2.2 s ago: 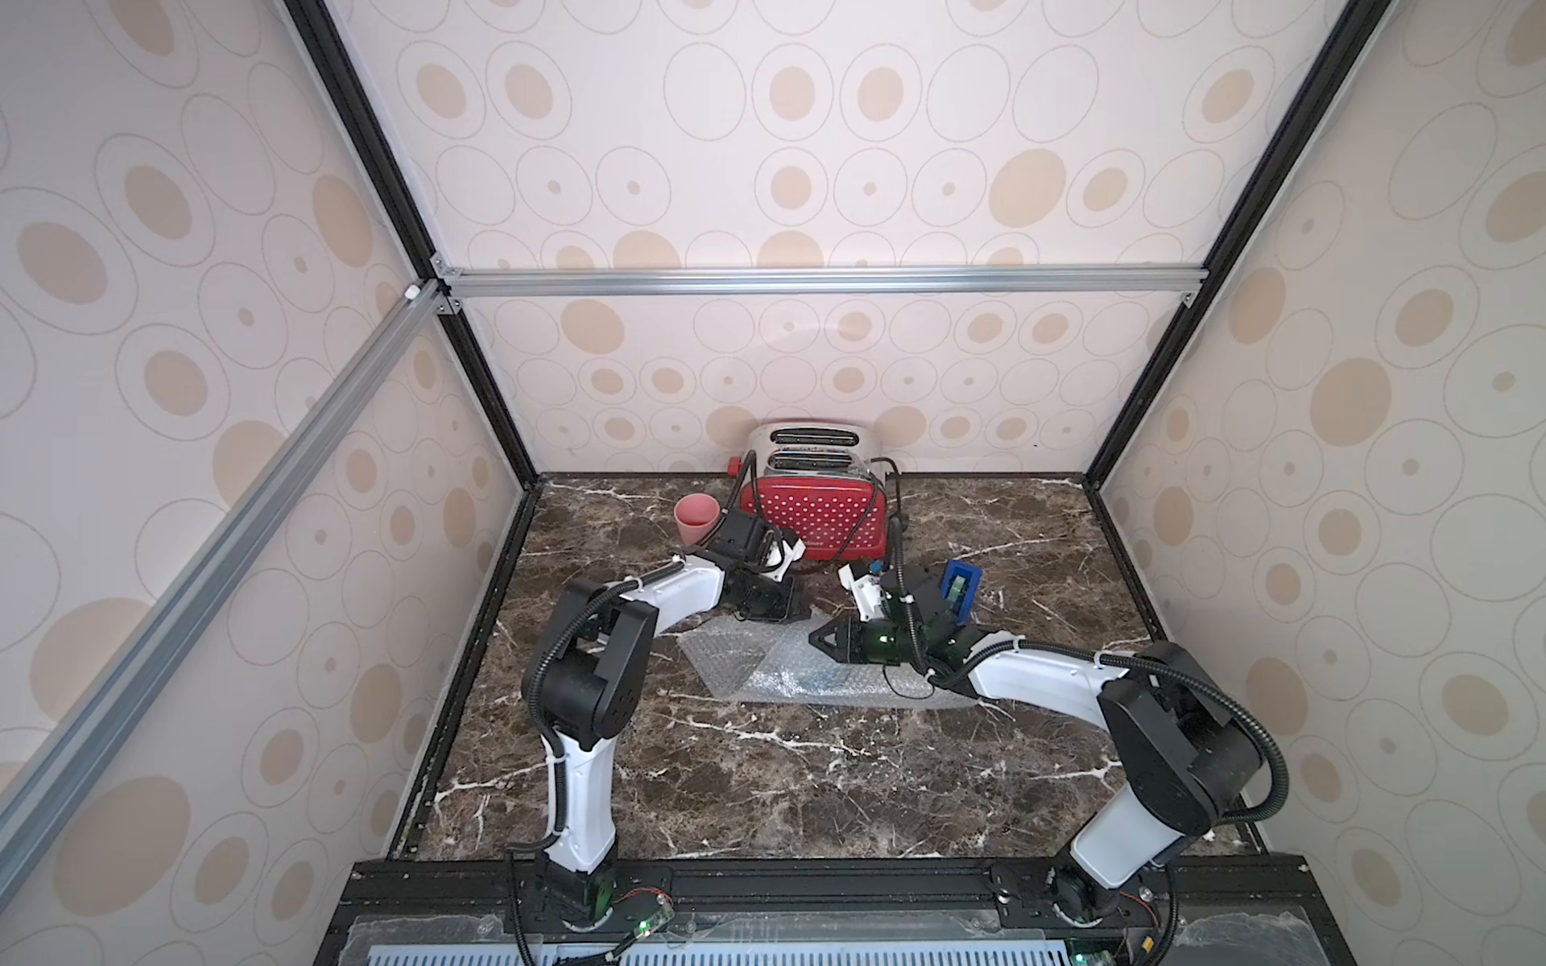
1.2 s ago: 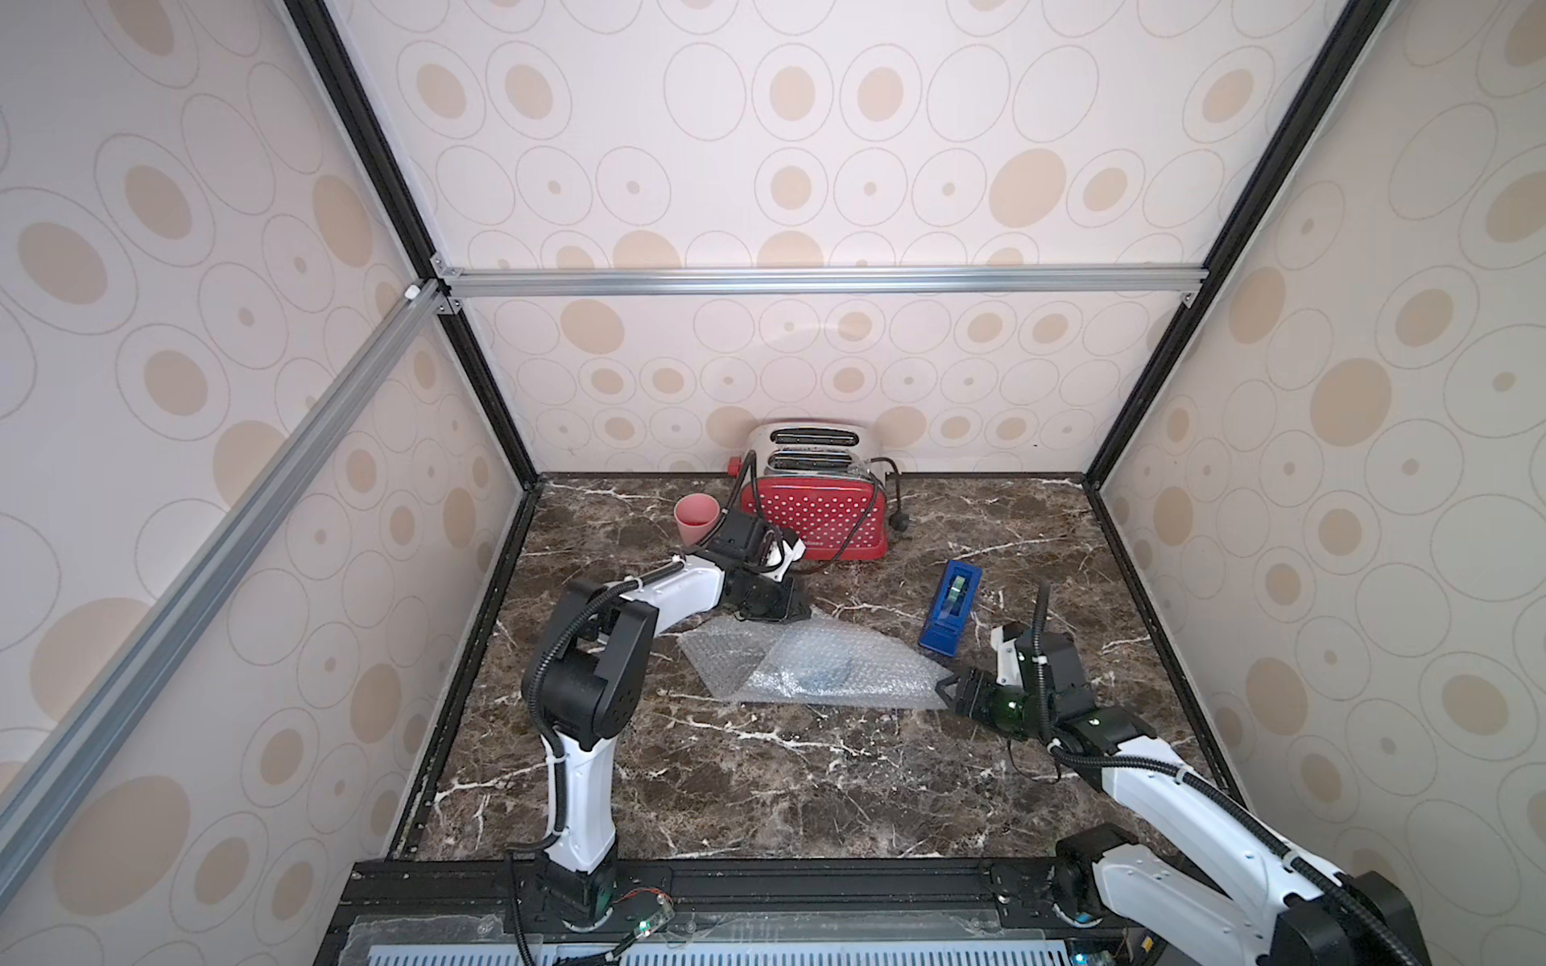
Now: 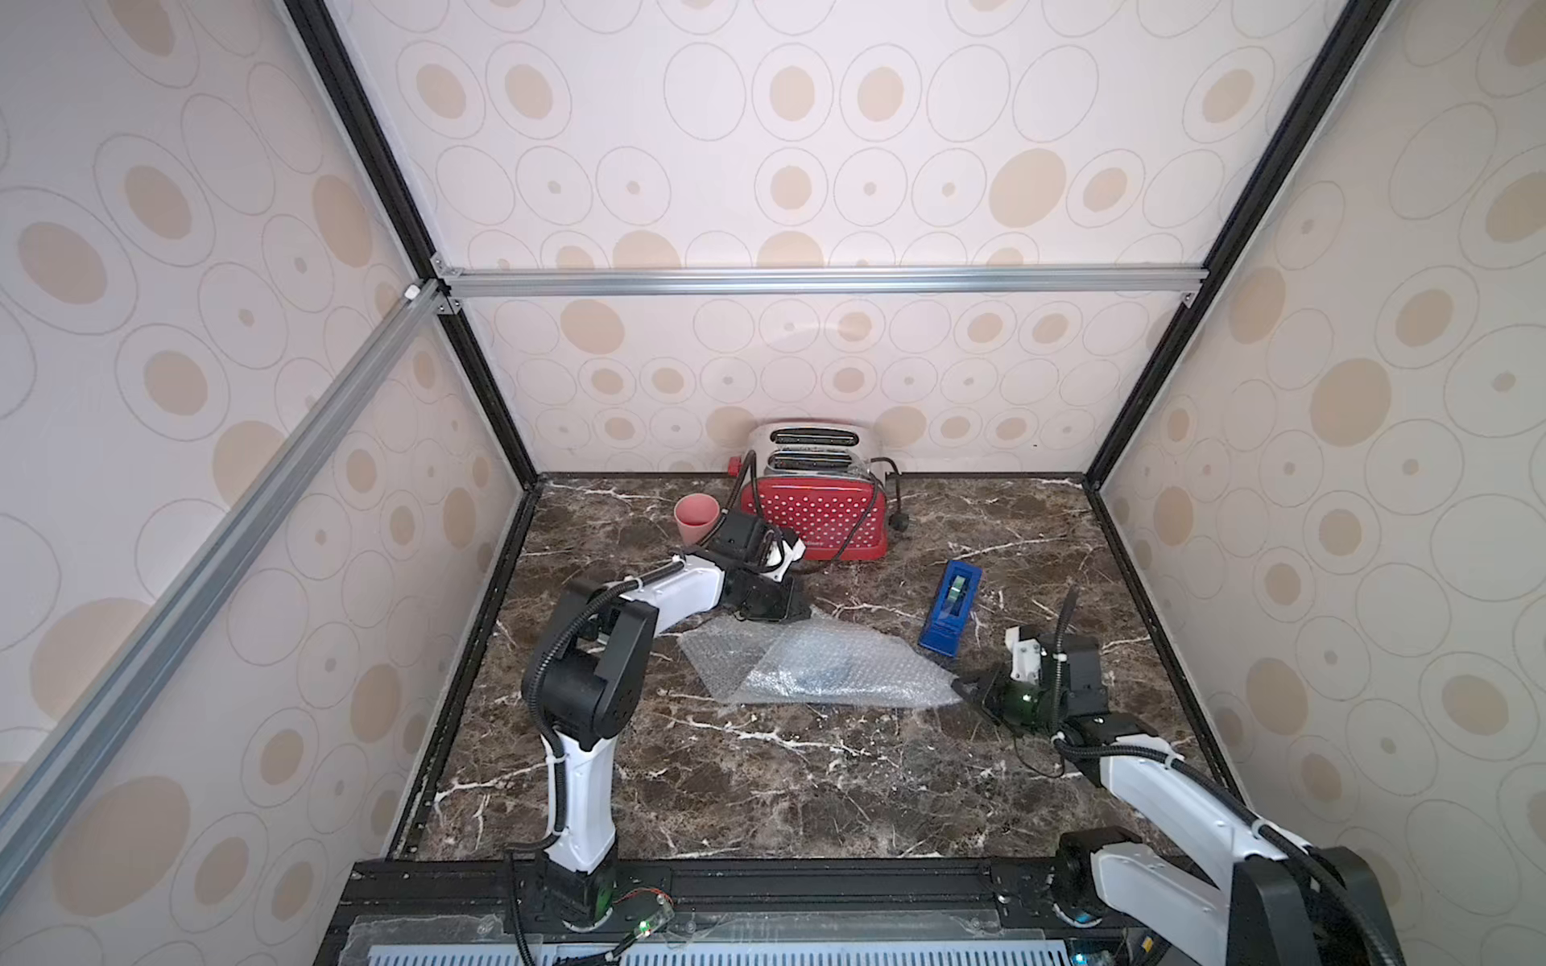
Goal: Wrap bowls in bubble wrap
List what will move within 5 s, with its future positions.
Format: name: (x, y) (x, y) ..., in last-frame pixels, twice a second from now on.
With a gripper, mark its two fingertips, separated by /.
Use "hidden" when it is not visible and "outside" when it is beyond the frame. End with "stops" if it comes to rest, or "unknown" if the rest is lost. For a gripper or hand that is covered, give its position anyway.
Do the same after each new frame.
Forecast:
robot's left gripper: (806, 613)/(807, 613) (806, 613)/(807, 613) (807, 613)/(808, 613) (808, 614)/(809, 614) (808, 614)/(809, 614) (801, 612)/(814, 612) (774, 587)/(807, 587) (683, 644)/(720, 629) (705, 658)/(727, 642) (726, 627)/(727, 627) (774, 626)/(775, 626)
robot's right gripper: (957, 681)/(957, 681) (945, 641)/(945, 641) (869, 638)/(869, 638) (796, 648)/(796, 648) (787, 656)/(787, 656) stops

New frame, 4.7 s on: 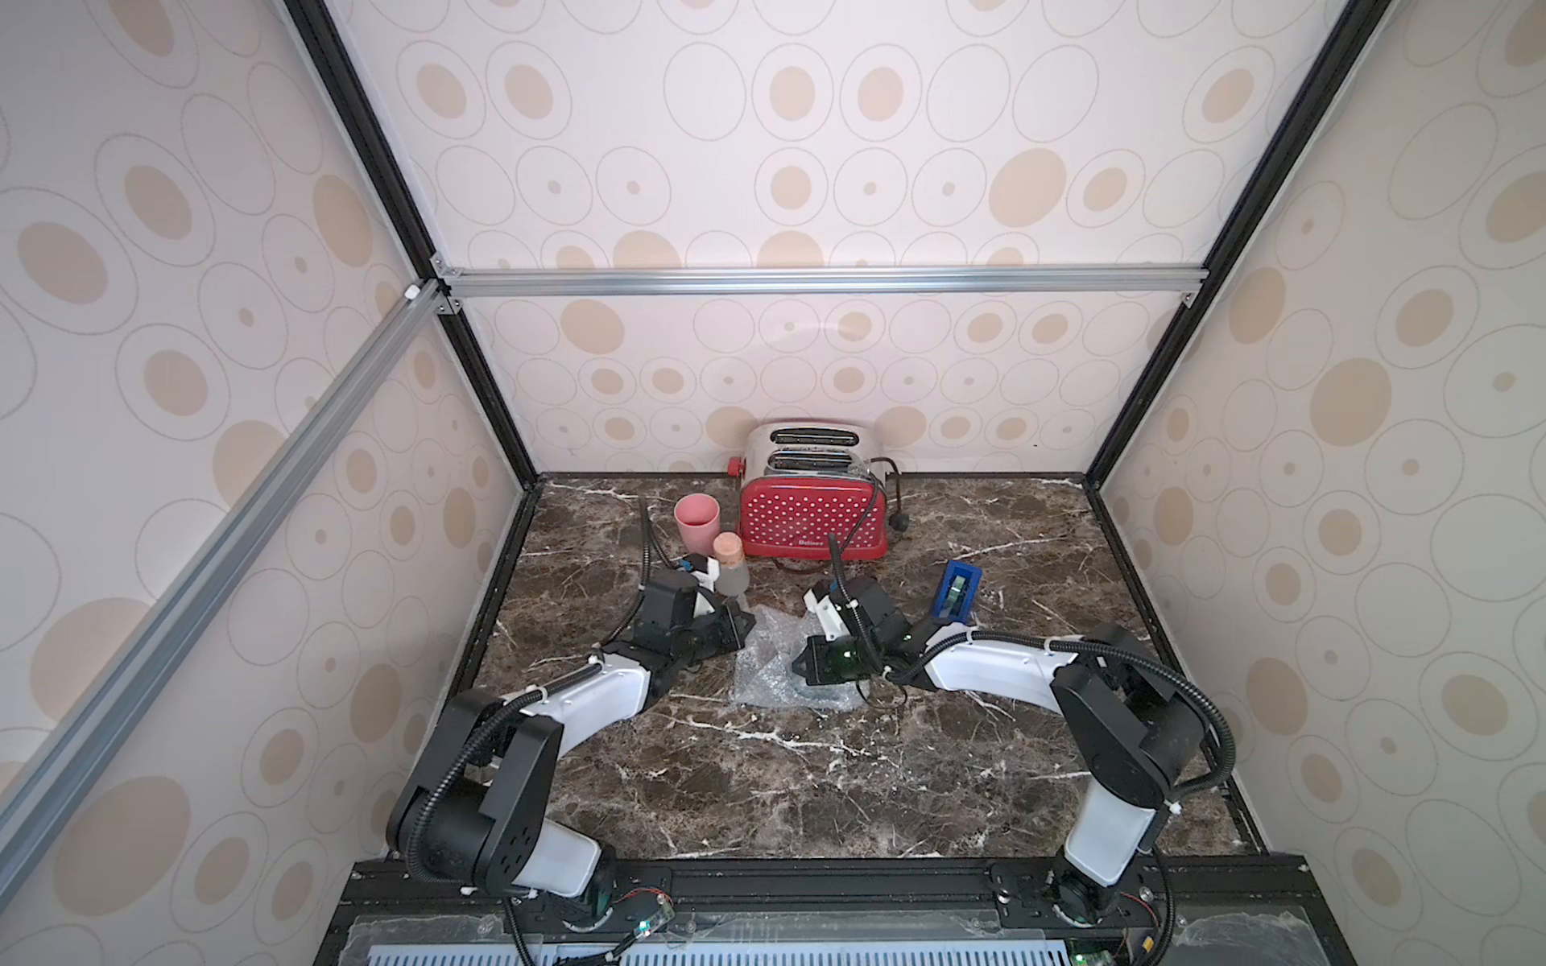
robot's left gripper: (751, 620)/(753, 620) (785, 630)/(786, 630) (805, 647)/(806, 648) (805, 655)/(806, 655) (806, 657)/(807, 658) (807, 658)/(808, 658) (810, 663)/(811, 664) (816, 662)/(817, 662) stops
robot's right gripper: (793, 665)/(793, 665) (794, 665)/(794, 665) (799, 662)/(799, 662) (798, 659)/(801, 660) (797, 647)/(806, 651) (799, 638)/(809, 647) (801, 627)/(812, 640) (804, 616)/(816, 633) (805, 614)/(818, 632) (810, 614)/(825, 632) (827, 615)/(848, 627)

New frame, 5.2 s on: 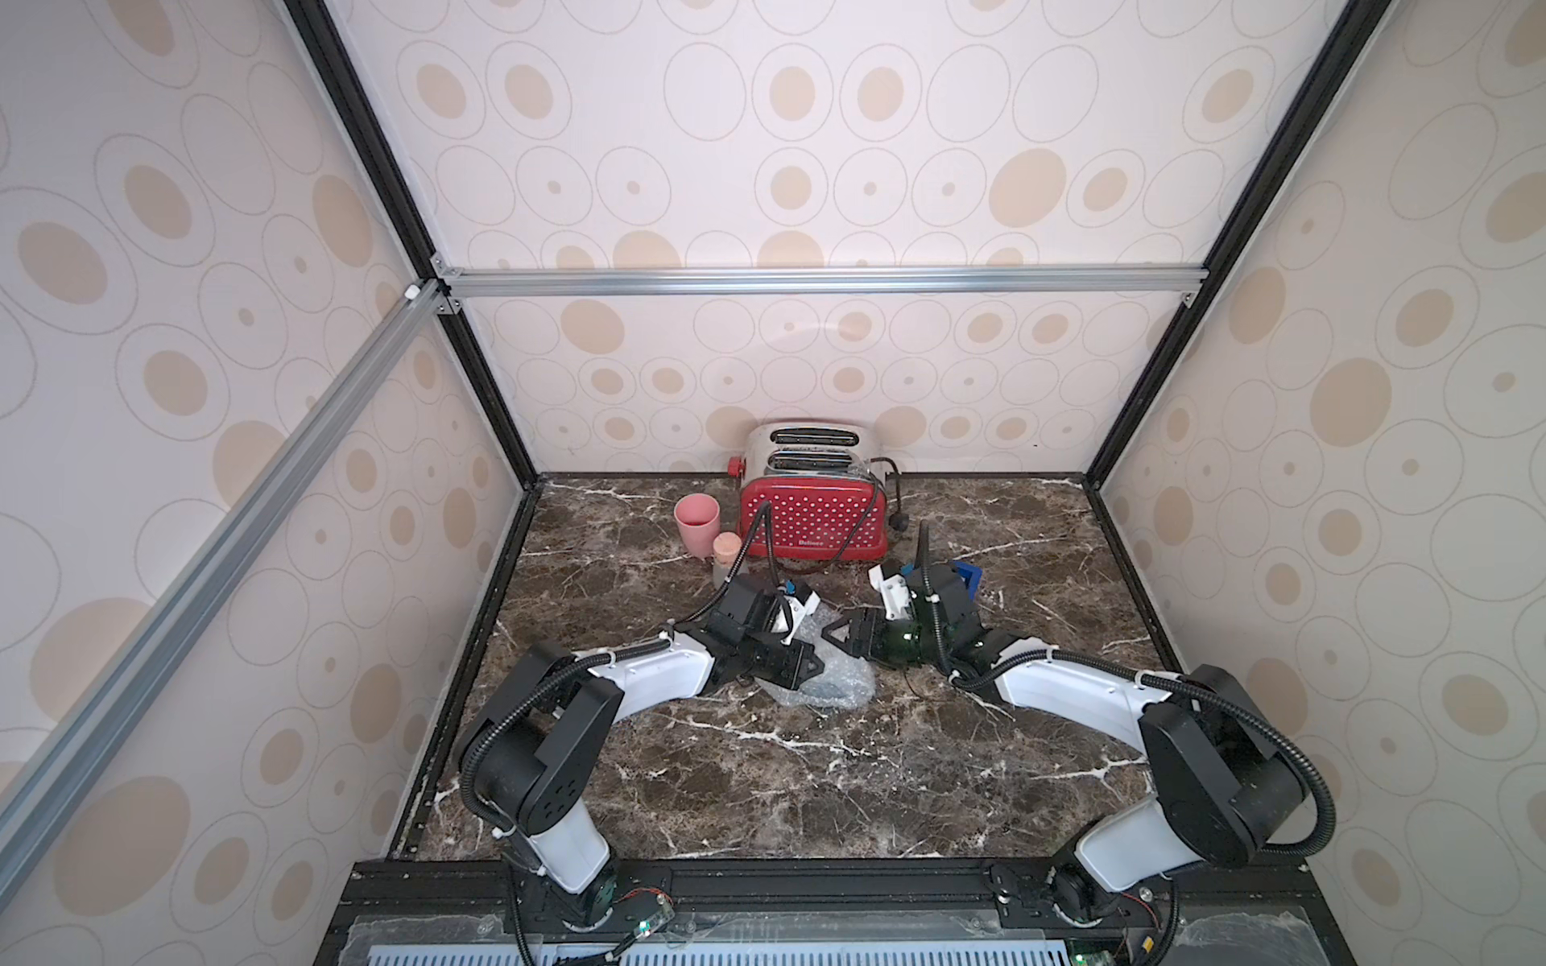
robot's left gripper: (822, 669)/(823, 669) (822, 668)/(823, 669) (822, 668)/(823, 668) (824, 668)/(825, 669) (825, 668)/(826, 669) (816, 647)/(834, 654) (817, 630)/(826, 632) (817, 638)/(832, 640) (821, 635)/(834, 638) (840, 656)/(845, 658) (843, 651)/(851, 653)
robot's right gripper: (823, 632)/(843, 639) (824, 636)/(843, 644) (824, 647)/(842, 655) (826, 649)/(832, 652) (834, 650)/(834, 650) (839, 649)/(839, 649) (842, 653)/(842, 653) stops

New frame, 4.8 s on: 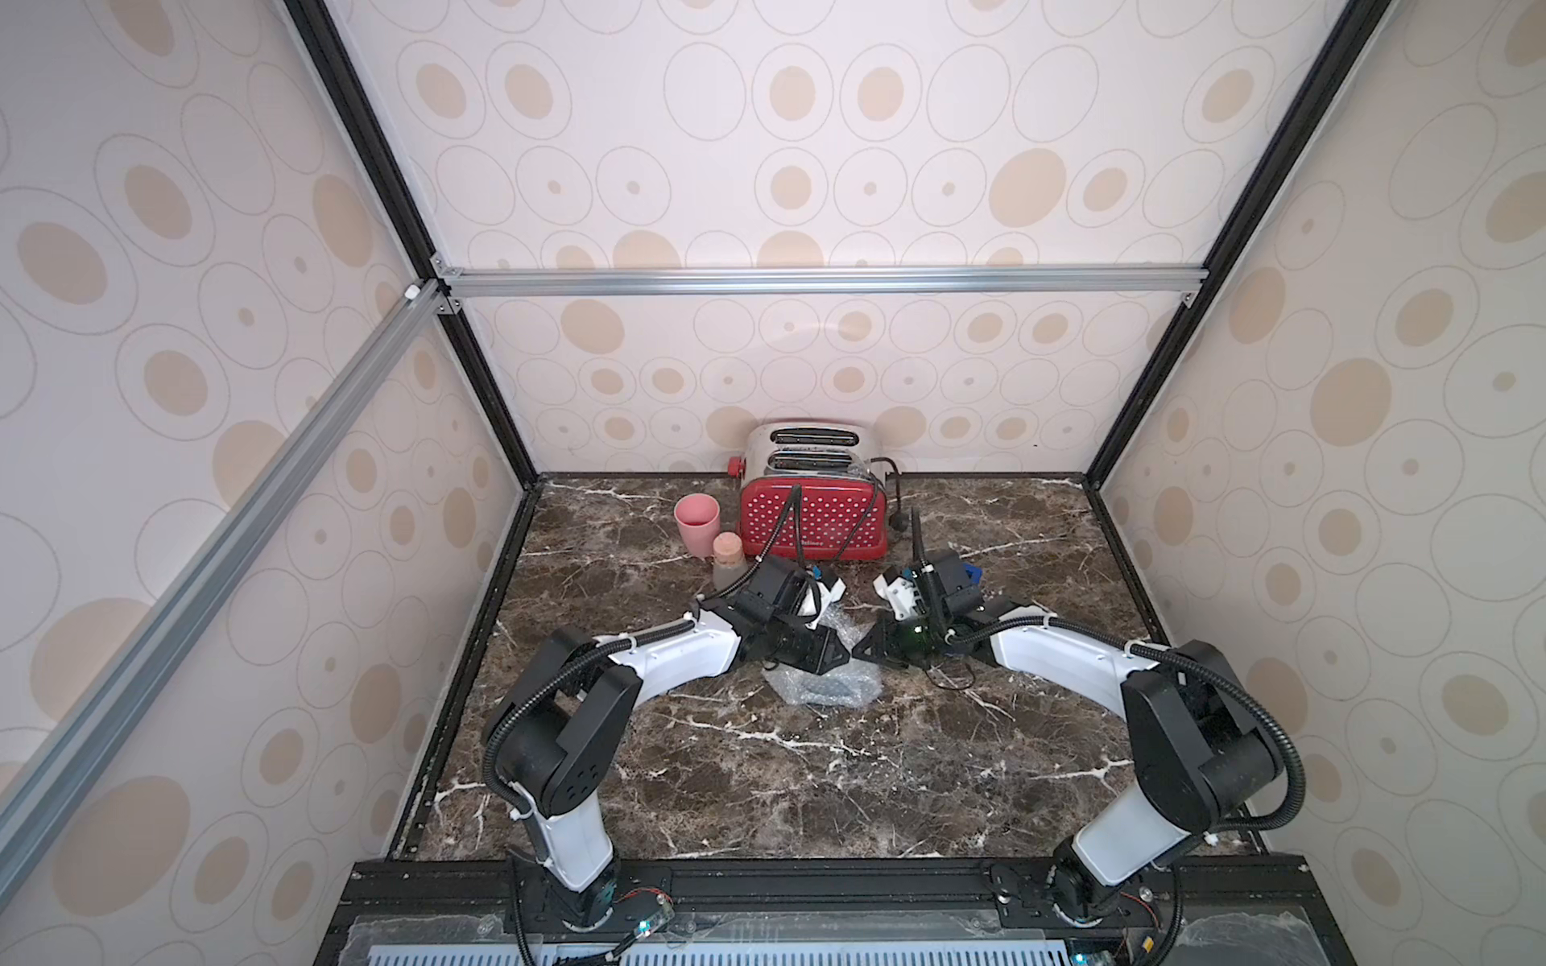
robot's right gripper: (854, 650)/(854, 650) (854, 650)/(854, 650) (856, 653)/(856, 653) (854, 652)/(863, 654) (854, 640)/(855, 640) (855, 661)/(856, 662) (926, 615)/(944, 621) (952, 618)/(963, 629) (949, 598)/(959, 609) (945, 598)/(949, 604) (946, 599)/(946, 599)

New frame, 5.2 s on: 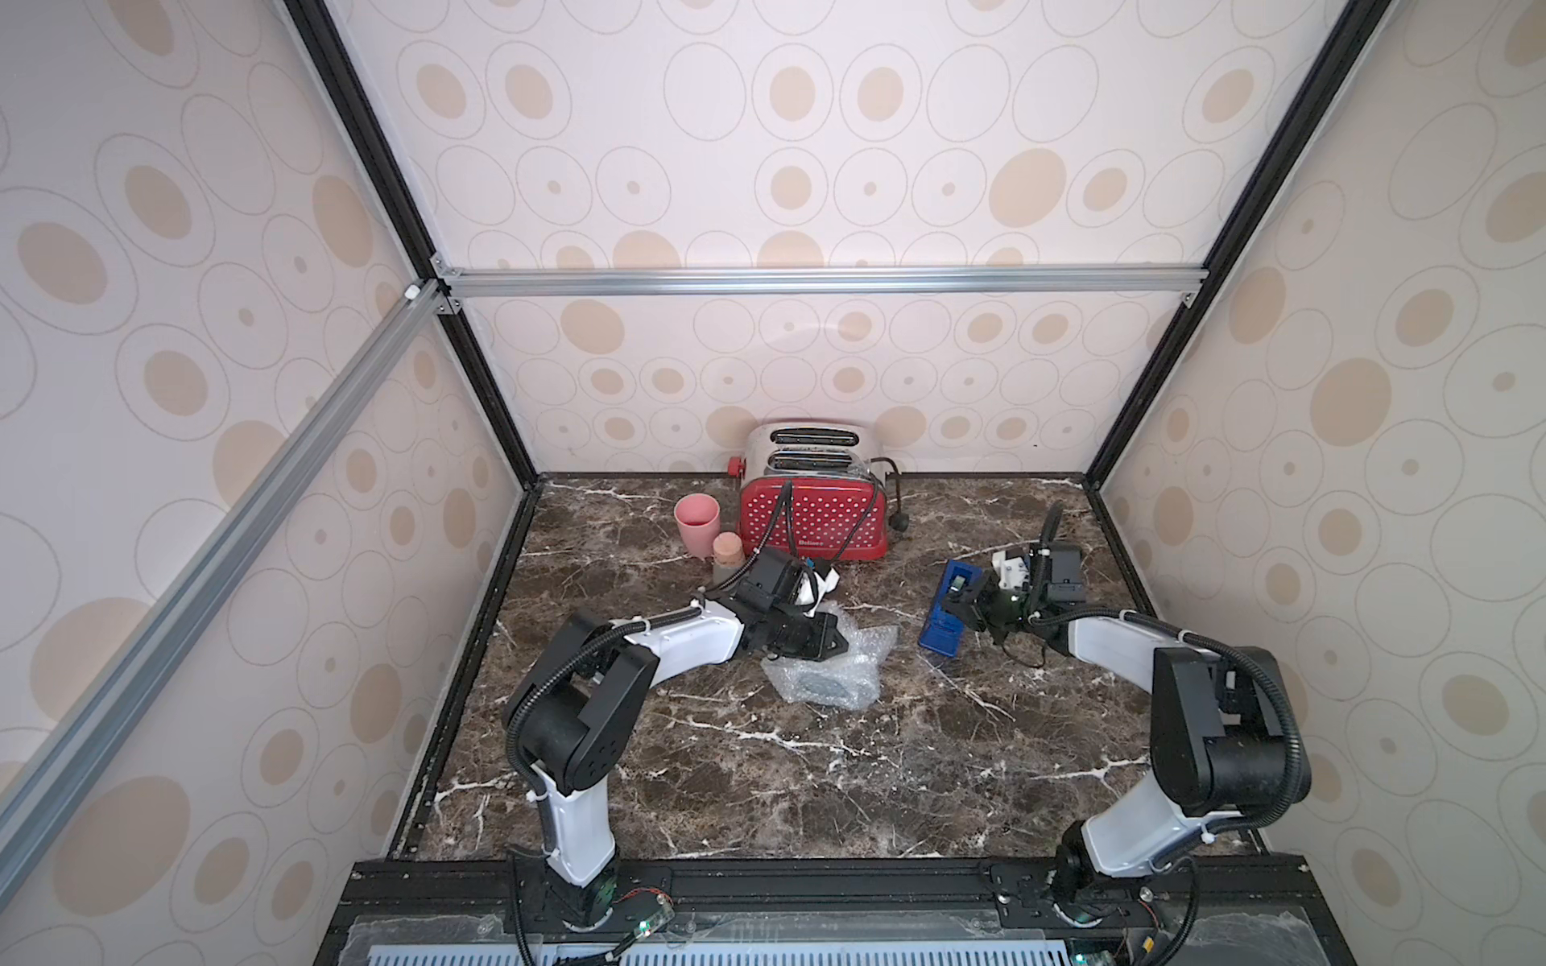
clear tape strip: (947, 613) (944, 601) (947, 606) (937, 630) (932, 657) (941, 647) (884, 637) (868, 629) (864, 631) stops
robot's right gripper: (945, 597)/(945, 597) (944, 591)/(944, 591) (944, 597)/(944, 597) (938, 633)/(938, 633) (938, 663)/(938, 663) (946, 659)/(946, 659) (882, 637)/(882, 637) (869, 621)/(869, 621) (859, 625)/(859, 625) (867, 635)/(867, 635) (869, 637)/(869, 637)

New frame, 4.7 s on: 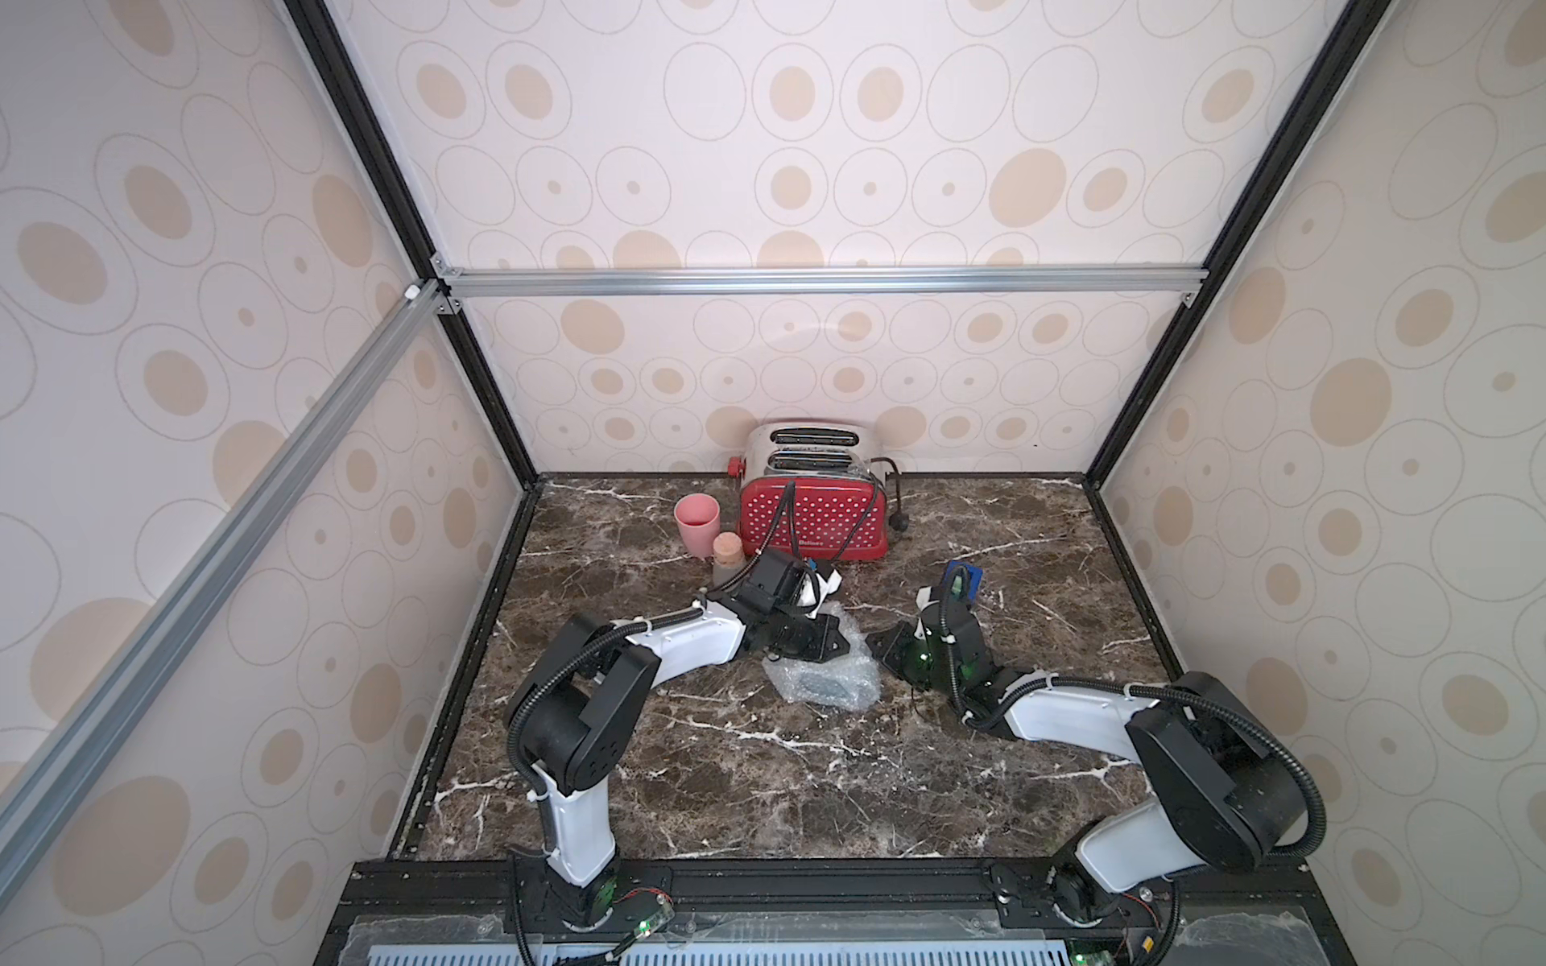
robot's right gripper: (869, 637)/(869, 637) (868, 637)/(868, 637) (868, 640)/(868, 640) (860, 638)/(870, 642) (863, 639)/(873, 643) (868, 624)/(878, 627) (852, 617)/(858, 618) (831, 651)/(831, 651) (841, 643)/(841, 643) (849, 652)/(850, 652) (850, 653)/(853, 652)

